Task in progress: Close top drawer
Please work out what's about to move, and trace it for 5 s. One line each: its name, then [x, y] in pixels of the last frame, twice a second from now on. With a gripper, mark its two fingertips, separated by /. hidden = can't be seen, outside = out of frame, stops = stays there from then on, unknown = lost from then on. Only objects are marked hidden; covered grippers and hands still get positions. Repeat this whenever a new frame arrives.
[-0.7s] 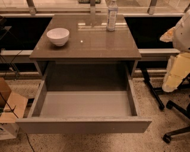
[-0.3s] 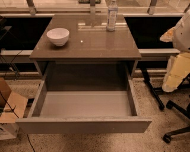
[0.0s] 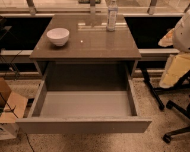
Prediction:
grey top drawer: [85, 96] [85, 96] [85, 96] [85, 96] [85, 96] [85, 96] [85, 94] [85, 92] [85, 91] [85, 90] [85, 88]
white gripper with yellow fingers: [159, 44]/[162, 86] [149, 67]/[151, 84] [140, 90]/[140, 96] [132, 109]/[133, 113] [128, 121]/[129, 124] [125, 125]/[125, 128] [123, 125]/[124, 127] [123, 122]/[123, 125] [122, 122]/[123, 125] [121, 121]/[122, 124] [120, 120]/[120, 122]

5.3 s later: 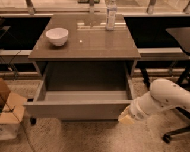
grey top drawer: [85, 87] [86, 85] [86, 82] [86, 80] [87, 79] [87, 78] [86, 77] [86, 76] [86, 75] [86, 74] [86, 73]
white gripper with yellow fingers: [118, 118]/[119, 121] [118, 117]/[119, 120] [117, 113]/[117, 116] [115, 106]/[115, 108] [113, 102]/[113, 104] [110, 96]/[110, 98] [109, 93]/[110, 95] [109, 90]/[109, 92] [108, 88]/[108, 90] [108, 85]/[108, 87] [107, 80]/[106, 82]

